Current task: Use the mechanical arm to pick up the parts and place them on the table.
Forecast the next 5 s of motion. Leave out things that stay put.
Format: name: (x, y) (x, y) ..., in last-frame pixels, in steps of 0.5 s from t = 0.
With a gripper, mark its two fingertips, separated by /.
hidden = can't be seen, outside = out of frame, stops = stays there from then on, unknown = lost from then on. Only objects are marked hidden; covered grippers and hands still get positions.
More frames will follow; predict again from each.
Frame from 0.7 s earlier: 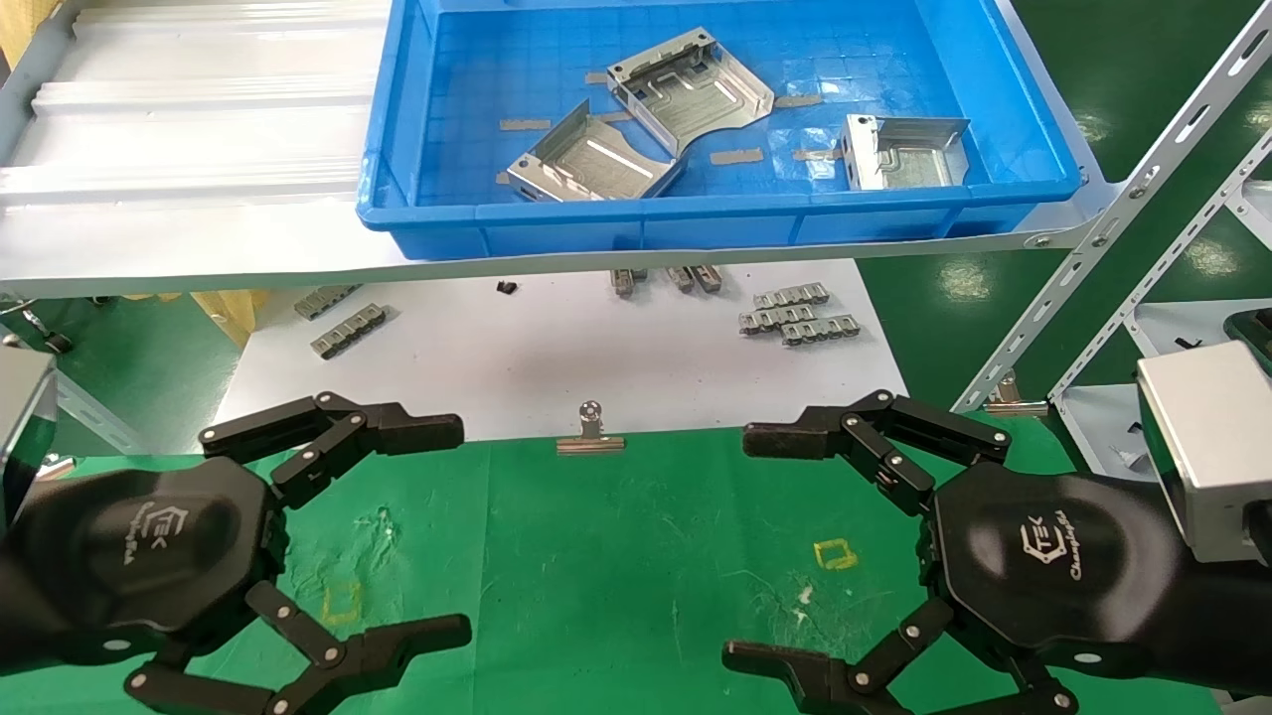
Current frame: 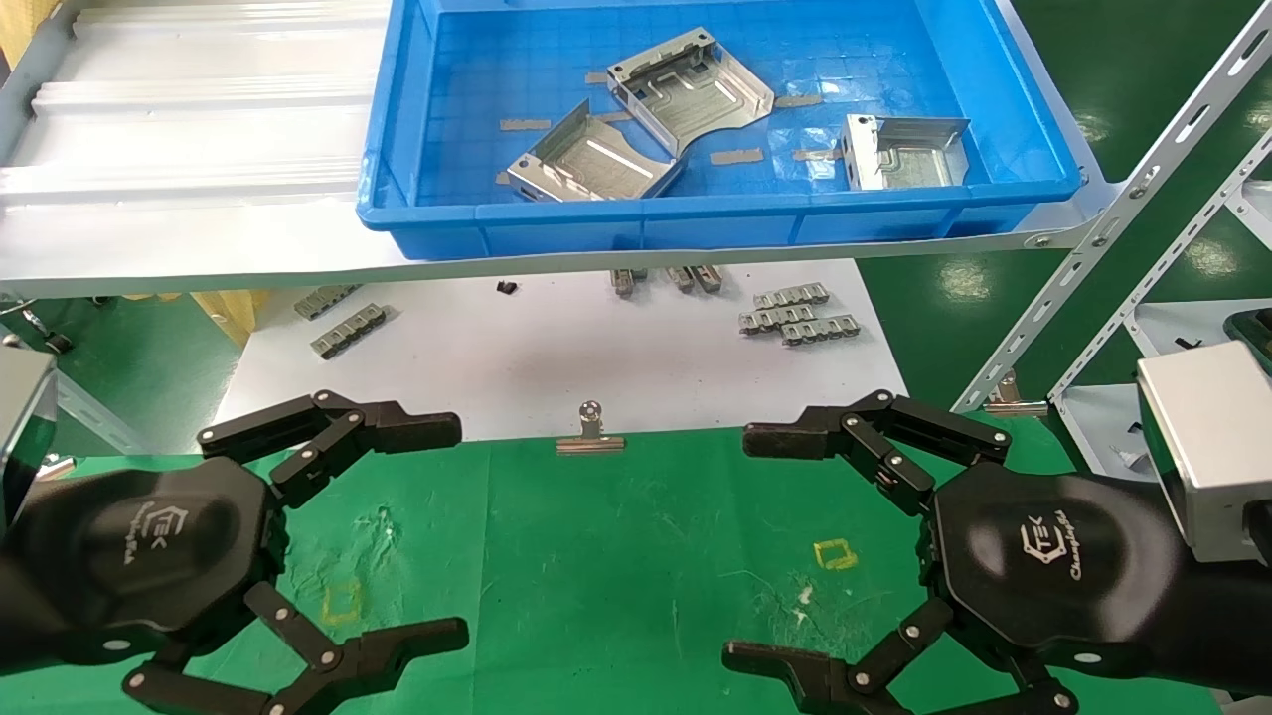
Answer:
stamped metal bracket: (690, 89) (690, 89) (690, 89) (690, 89) (690, 89) (690, 89) (690, 89) (686, 91) (676, 93) (654, 42) (700, 163)
robot's left gripper: (461, 625)/(467, 436) (468, 616)/(472, 442) (488, 581)/(488, 466) (499, 540)/(499, 499) (501, 524)/(501, 514) (501, 523)/(501, 514) (500, 536)/(500, 502) (490, 575)/(490, 470) (469, 613)/(473, 443) (461, 625)/(467, 436) (461, 625)/(467, 436)
robot's right gripper: (749, 678)/(753, 498) (749, 678)/(753, 498) (749, 679)/(753, 498) (708, 483)/(736, 349) (641, 138)/(701, 78) (628, 136)/(689, 88) (626, 136)/(681, 104) (626, 137)/(656, 119) (629, 138)/(636, 133) (625, 123)/(628, 120) (704, 303)/(704, 298)

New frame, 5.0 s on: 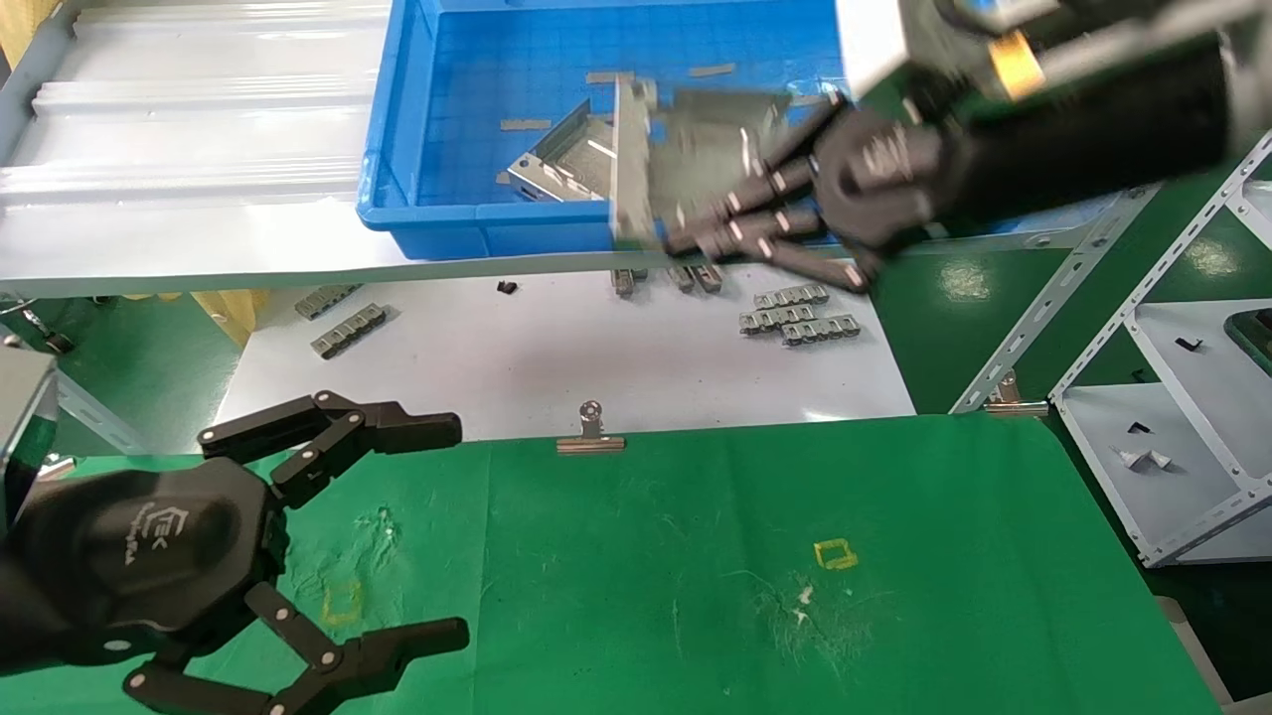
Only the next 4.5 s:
stamped metal bracket: (700, 163) (813, 432) (856, 554) stops
robot's right gripper: (704, 303)/(704, 298) (848, 577)/(846, 571) (870, 646)/(868, 640) (861, 629)/(859, 624) (858, 617)/(854, 604) (850, 588)/(838, 543) (836, 612)/(817, 527) (762, 633)/(752, 524) (719, 637)/(719, 512) (719, 646)/(725, 498)

